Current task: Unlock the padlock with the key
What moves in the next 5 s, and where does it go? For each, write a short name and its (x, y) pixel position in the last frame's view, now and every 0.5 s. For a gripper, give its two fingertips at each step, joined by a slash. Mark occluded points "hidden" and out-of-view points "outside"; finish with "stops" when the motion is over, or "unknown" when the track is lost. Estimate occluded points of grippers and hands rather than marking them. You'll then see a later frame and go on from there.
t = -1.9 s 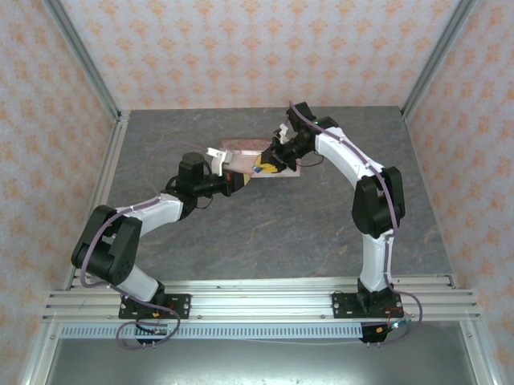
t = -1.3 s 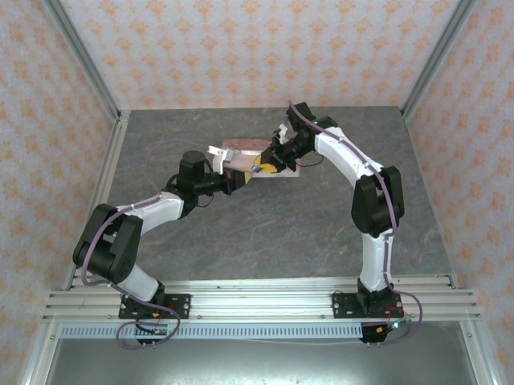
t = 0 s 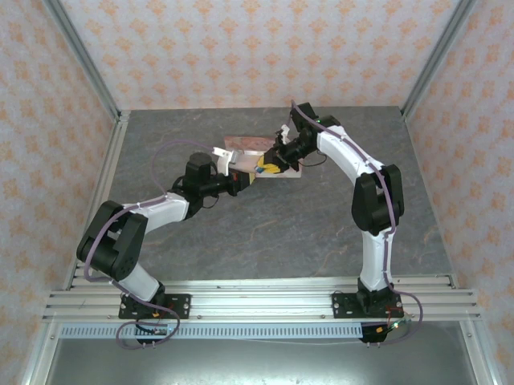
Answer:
robot's left gripper: (253, 175)/(253, 175) (252, 174)/(252, 174) (252, 175)/(252, 175) (252, 174)/(252, 174) (251, 173)/(251, 173) (253, 172)/(253, 172) (254, 173)/(254, 173) (256, 174)/(256, 174) (258, 171)/(258, 171) (256, 172)/(260, 173) (244, 170)/(251, 170)
robot's right gripper: (261, 168)/(263, 170) (261, 168)/(263, 169) (261, 169)/(263, 171) (261, 169)/(262, 170) (260, 169)/(262, 170) (261, 167)/(262, 169) (264, 170)/(265, 171) (264, 171)/(265, 172) (264, 170)/(266, 171) (264, 171)/(265, 172) (260, 179)/(260, 179)

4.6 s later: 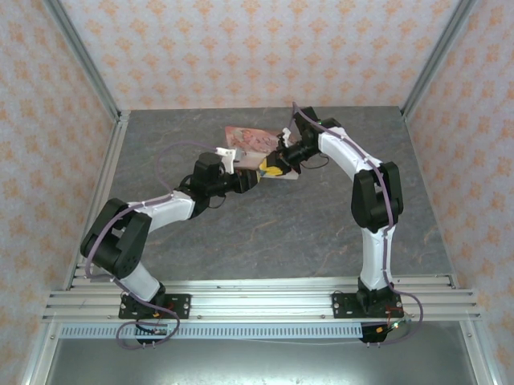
pink illustrated box: (260, 153) (258, 159) (255, 165) (254, 168) (254, 168) (254, 167) (254, 165) (253, 163) (254, 162) (251, 162) (249, 162)
small blue padlock: (263, 172) (259, 181) (255, 191) hidden hidden hidden hidden hidden hidden hidden (247, 192)
small silver key: (259, 176) (253, 185) (248, 194) hidden hidden hidden hidden hidden hidden hidden (239, 200)
robot's left gripper: (253, 174)/(259, 174) (244, 172)/(250, 172) (230, 188)/(238, 185) (225, 196)/(233, 192) (223, 201)/(231, 198) (221, 203)/(230, 200) stops
robot's right gripper: (263, 172)/(264, 173) (259, 179)/(259, 179) (259, 190)/(259, 190) (259, 200)/(264, 202) (255, 196)/(267, 199) (248, 190)/(260, 193) (245, 187)/(257, 190) (246, 187)/(258, 189) (248, 188)/(255, 188) (247, 189)/(252, 189) (246, 190)/(250, 190)

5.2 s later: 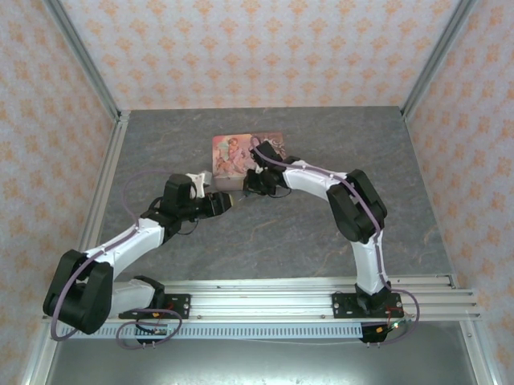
small blue padlock: (247, 192) (247, 186) (247, 180) (246, 178) (245, 179) (247, 182) (246, 183) (246, 182) stops
small silver key: (239, 200) (241, 192) (242, 185) (243, 182) (242, 183) (243, 187) (242, 190) (242, 188) (241, 188) stops
robot's left gripper: (224, 202)/(232, 200) (230, 204)/(236, 201) (233, 195)/(238, 191) (239, 185)/(244, 182) (243, 182)/(243, 182) (242, 185)/(242, 185) (242, 186)/(242, 186) (241, 187)/(241, 187) (237, 187)/(241, 186) (231, 190)/(236, 186) (233, 186)/(236, 182)
robot's right gripper: (246, 188)/(250, 189) (244, 181)/(247, 182) (244, 178)/(246, 179) (243, 177)/(246, 179) (244, 178)/(246, 179) (242, 179)/(249, 184) (241, 179)/(247, 184) (245, 182)/(246, 182) stops

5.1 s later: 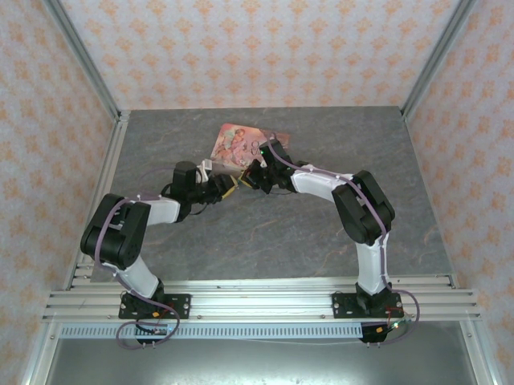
robot's left gripper: (233, 186)/(236, 183) (237, 184)/(238, 183) (239, 184)/(239, 184) (238, 192)/(238, 192) (237, 203)/(237, 203) (234, 198)/(234, 198) (227, 198)/(227, 198) (227, 199)/(227, 199) (226, 200)/(232, 200) (223, 190)/(231, 190) (214, 166)/(223, 166)
robot's right gripper: (242, 180)/(242, 180) (242, 179)/(242, 179) (244, 179)/(244, 179) (243, 184)/(245, 186) (240, 182)/(249, 189) (248, 189)/(257, 195) (251, 188)/(260, 191) (242, 182)/(250, 185) (240, 180)/(246, 182) (242, 175)/(248, 177) (239, 175)/(249, 176)

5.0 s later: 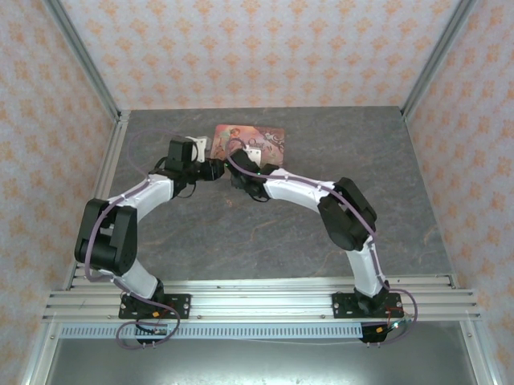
pink illustrated box: (247, 154) (247, 153) (247, 152) (246, 151) (256, 156) (260, 156) (264, 155) (267, 155) stops
robot's left gripper: (214, 166)/(223, 166) (199, 176)/(208, 175) (198, 180)/(206, 179) (197, 181)/(206, 180) (198, 185)/(207, 184) (207, 184)/(216, 184) (231, 161)/(239, 161) (240, 158)/(247, 157) stops
robot's right gripper: (240, 175)/(249, 176) (242, 181)/(253, 181) (239, 176)/(250, 177) (243, 177)/(247, 177) (257, 182)/(260, 183) (254, 180)/(257, 181) (260, 187)/(263, 188) (270, 187)/(276, 187) (274, 188)/(283, 187) (287, 172)/(295, 176) (290, 175)/(298, 178)

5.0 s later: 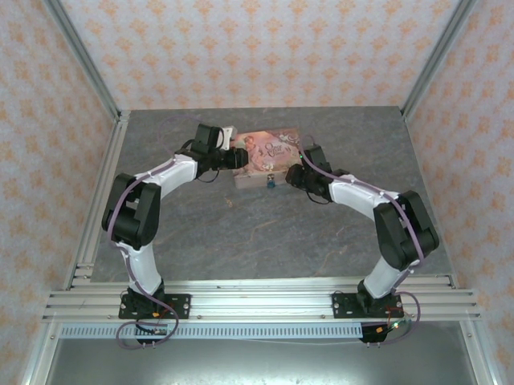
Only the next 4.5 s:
pink illustrated box: (267, 158) (266, 159) (266, 160) (264, 157) (263, 156) (262, 155) (262, 155) (261, 154) (259, 152) (257, 151)
small blue padlock: (271, 182) (268, 184) hidden hidden hidden (272, 178) hidden hidden hidden (267, 171)
robot's right gripper: (291, 175)/(299, 178) (282, 178)/(294, 182) (267, 194)/(279, 196) (262, 182)/(271, 183) (268, 182)/(268, 182) (278, 182)/(278, 182) (266, 183)/(277, 183) (265, 179)/(271, 178) (277, 183)/(277, 183) (265, 180)/(279, 178)

